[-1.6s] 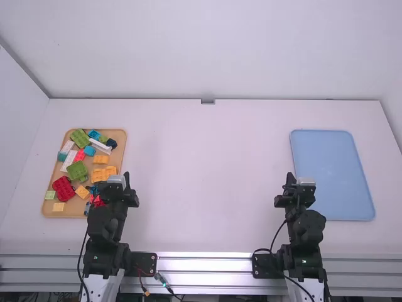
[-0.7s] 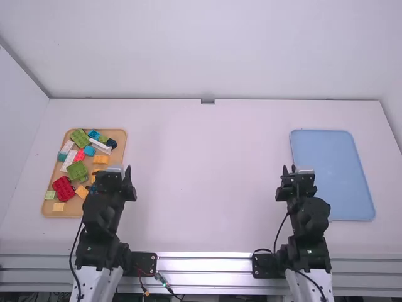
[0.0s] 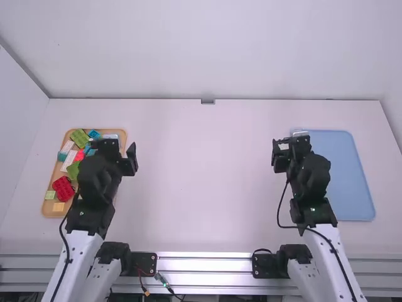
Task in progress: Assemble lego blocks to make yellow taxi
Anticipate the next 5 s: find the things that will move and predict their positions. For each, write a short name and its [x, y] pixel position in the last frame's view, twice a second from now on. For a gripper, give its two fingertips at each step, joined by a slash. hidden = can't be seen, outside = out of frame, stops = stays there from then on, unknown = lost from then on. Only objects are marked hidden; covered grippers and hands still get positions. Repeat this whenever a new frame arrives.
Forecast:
robot's left gripper: [115, 144]/[134, 145] [106, 133]/[129, 122] [100, 151]/[114, 129] [106, 160]/[114, 136] [103, 174]/[108, 149] [103, 182]/[103, 158] [104, 182]/[104, 158] [110, 185]/[107, 162] [107, 187]/[101, 164] [105, 183]/[102, 161] [107, 187]/[106, 166]
robot's right gripper: [273, 141]/[292, 138] [262, 123]/[288, 116] [256, 116]/[284, 107] [254, 115]/[282, 105] [249, 113]/[277, 102] stops

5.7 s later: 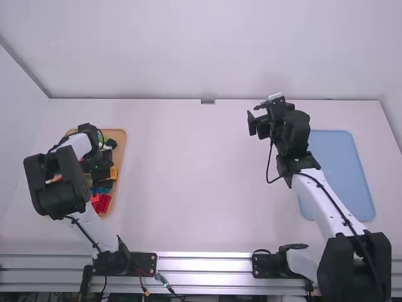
yellow wheeled car base: [104, 174] [104, 174] [103, 175] [102, 175] [102, 174] [102, 174] [102, 174] [101, 173] [101, 173] [101, 173] [106, 162]
robot's left gripper: [110, 188]/[110, 166] [114, 188]/[113, 166] [114, 184]/[114, 165] [111, 185]/[113, 162] [108, 182]/[111, 162] [108, 179]/[110, 164] [109, 180]/[108, 164] [110, 180]/[107, 164] [112, 177]/[109, 166] [111, 176]/[110, 163] [108, 169]/[111, 156]

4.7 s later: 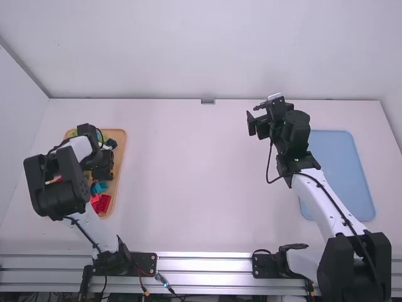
yellow wheeled car base: [101, 172] [109, 155] [156, 132] [189, 164] [204, 181] [205, 187] stops
robot's left gripper: [111, 178]/[111, 165] [111, 164]/[117, 151] [150, 146]/[164, 147] [192, 164]/[197, 176] [196, 176]/[197, 189] [198, 181]/[198, 195] [197, 178]/[198, 201] [194, 159]/[197, 182] [142, 133]/[165, 140] [100, 151]/[125, 140] [86, 174]/[102, 155]

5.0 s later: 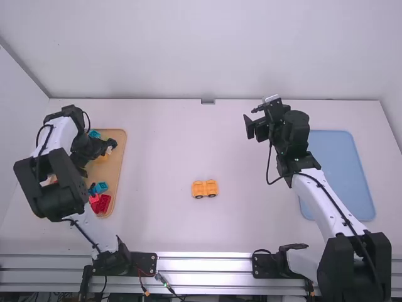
red wheeled car base: [63, 189] [63, 189] [63, 189] [63, 189] [63, 189] [63, 189] [65, 184] [66, 181] stops
green tipper bucket block: hidden [77, 171] [77, 171] [77, 171] [77, 171] [77, 171] [83, 169] [85, 168] stops
robot's left gripper: [86, 174]/[102, 155] [62, 196]/[75, 171] [53, 222]/[58, 196] [51, 223]/[60, 196] [47, 219]/[54, 199] [52, 217]/[59, 197] [59, 214]/[64, 198] [55, 214]/[61, 198] [57, 214]/[62, 200] [60, 212]/[64, 203] [62, 207]/[64, 201]

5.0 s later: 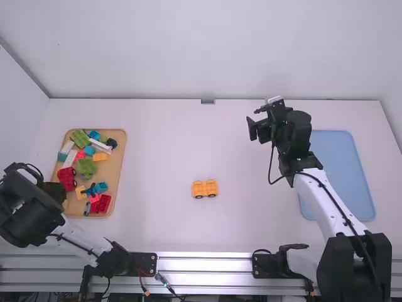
pale yellow square brick: [62, 204] [65, 189] hidden hidden hidden hidden hidden hidden [175, 184] stops
robot's left gripper: [62, 207]/[64, 201] [65, 193]/[67, 187] [94, 173]/[96, 166] [151, 164]/[153, 157] [168, 178]/[169, 172] [172, 187]/[173, 180] [177, 189]/[177, 183] [173, 198]/[179, 175] [166, 148]/[191, 141] [180, 132]/[189, 155] [179, 146]/[176, 170]
robot's right gripper: [247, 118]/[274, 107] [247, 118]/[274, 108] [247, 119]/[274, 108] [247, 119]/[273, 108] [247, 120]/[273, 109] [246, 121]/[272, 110] [244, 121]/[270, 110] [244, 121]/[270, 110] [244, 121]/[270, 110] [240, 124]/[265, 111] [221, 155]/[231, 128]

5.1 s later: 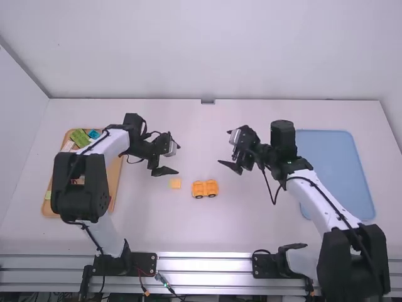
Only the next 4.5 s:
pale yellow square brick: [175, 184] [175, 184] [175, 184] [175, 184] [175, 184] [175, 184] [175, 184] [175, 183] [174, 178] [174, 173]
robot's left gripper: [180, 148]/[178, 172] [182, 160]/[178, 184] [180, 166]/[180, 190] [180, 173]/[179, 195] [180, 174]/[179, 193] [180, 178]/[179, 190] [180, 180]/[179, 189] [179, 182]/[179, 188] [178, 180]/[178, 187] [179, 172]/[178, 178]
robot's right gripper: [218, 162]/[226, 134] [207, 184]/[208, 158] [207, 196]/[205, 171] [204, 194]/[203, 169] [204, 196]/[204, 171] [204, 197]/[204, 172] [204, 197]/[204, 172] [204, 197]/[204, 173] [205, 196]/[205, 172] [208, 195]/[209, 171]

